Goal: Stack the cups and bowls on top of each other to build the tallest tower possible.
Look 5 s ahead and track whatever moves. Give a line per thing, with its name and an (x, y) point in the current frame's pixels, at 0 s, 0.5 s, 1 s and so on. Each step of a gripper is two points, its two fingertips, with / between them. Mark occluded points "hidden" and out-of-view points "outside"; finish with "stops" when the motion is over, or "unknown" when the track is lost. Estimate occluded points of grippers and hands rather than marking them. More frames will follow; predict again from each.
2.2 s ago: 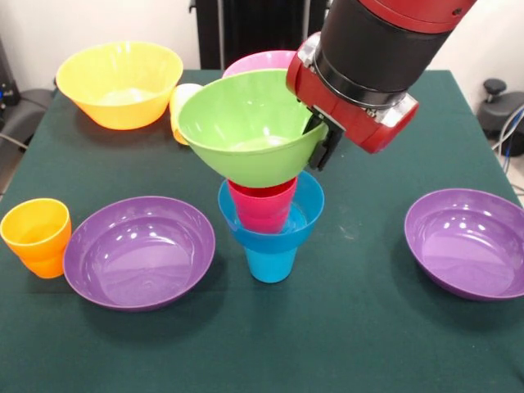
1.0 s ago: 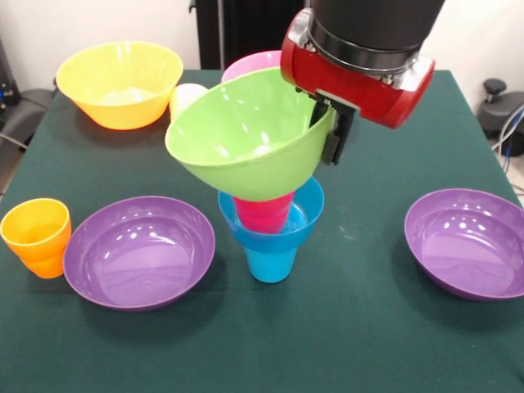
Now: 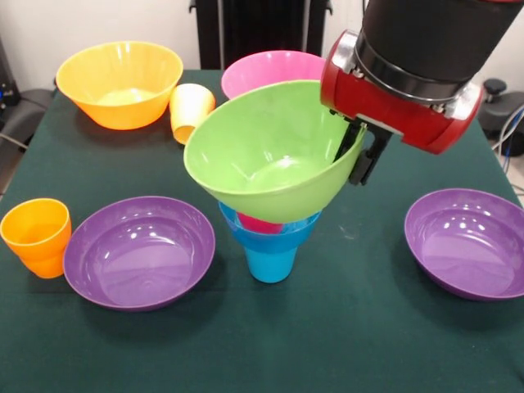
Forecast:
green bowl: (274, 151) (263, 133) (257, 125) (260, 128) (266, 133) (282, 142) (277, 147) (261, 142) (253, 133) (245, 128) (238, 129)
gripper: (335, 193)/(335, 193) (321, 177)/(321, 177) (311, 169)/(311, 169) (305, 179)/(305, 179) (312, 182)/(312, 182) (329, 188)/(329, 188) (325, 194)/(325, 194) (310, 191)/(310, 191) (300, 181)/(300, 181) (291, 173)/(291, 173) (281, 173)/(281, 173)

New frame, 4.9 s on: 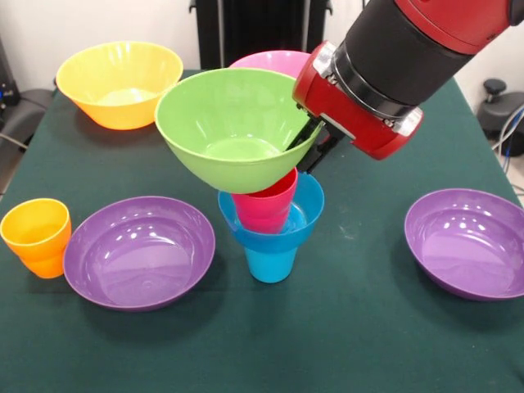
green bowl: (238, 129) (237, 127) (243, 128) (253, 130) (262, 134) (263, 143) (261, 151) (259, 155) (254, 148) stops
gripper: (283, 174)/(283, 174) (280, 171)/(280, 171) (286, 172)/(286, 172) (295, 174)/(295, 174) (305, 175)/(305, 175) (305, 186)/(305, 186) (304, 194)/(304, 194) (302, 198)/(302, 198) (297, 191)/(297, 191) (294, 186)/(294, 186) (296, 185)/(296, 185)

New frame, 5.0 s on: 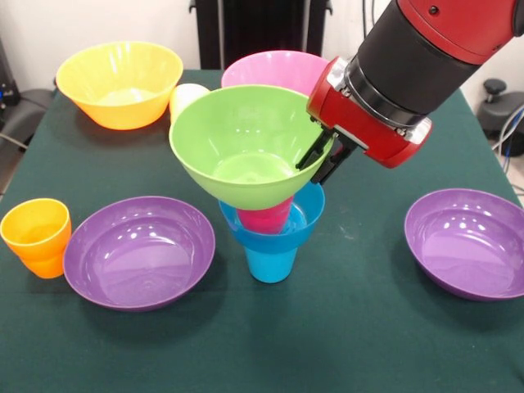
green bowl: (251, 146) (253, 146) (256, 147) (259, 147) (260, 146) (262, 141) stops
gripper: (296, 185)/(296, 185) (297, 185)/(297, 185) (300, 185)/(300, 185) (303, 185)/(303, 185) (304, 185)/(304, 185) (304, 182)/(304, 182) stops

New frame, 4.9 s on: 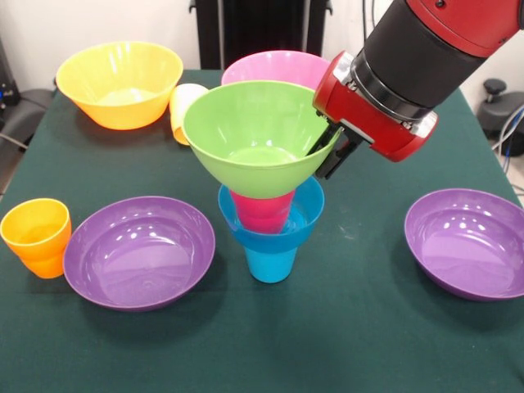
gripper: (302, 179)/(302, 179) (302, 179)/(302, 179) (302, 179)/(302, 179) (301, 179)/(301, 179) (301, 179)/(301, 179) (301, 179)/(301, 179) (301, 179)/(301, 179) (318, 191)/(285, 166) (318, 191)/(284, 166) (316, 189)/(283, 164) (337, 160)/(299, 132)

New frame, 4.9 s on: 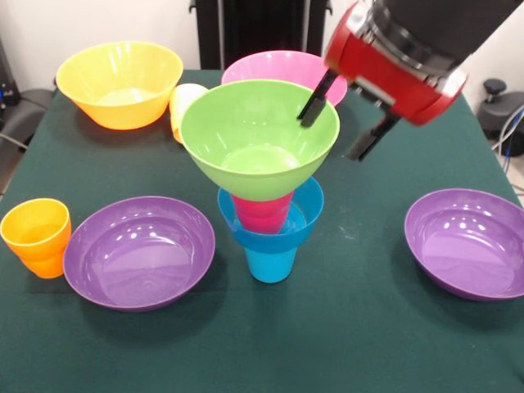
gripper: (328, 170)/(292, 143) (377, 109)/(332, 78) (482, 60)/(420, 31) outside/(494, 95) outside outside/(505, 115) (478, 148)/(434, 127) (456, 180)/(413, 160) (439, 202)/(398, 181) (426, 218)/(388, 198) (433, 235)/(394, 216)

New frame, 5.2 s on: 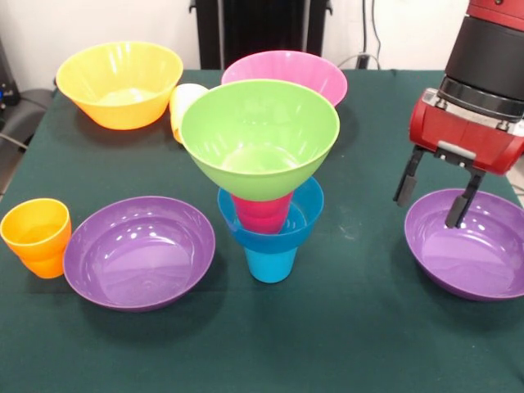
gripper: (434, 236)/(396, 216) (416, 228)/(380, 208) (394, 211)/(362, 192) (403, 212)/(371, 194) (420, 218)/(388, 200) (430, 221)/(398, 204) (416, 226)/(386, 209) (405, 236)/(377, 219) (410, 244)/(382, 228) (412, 245)/(384, 229) (415, 246)/(387, 230)

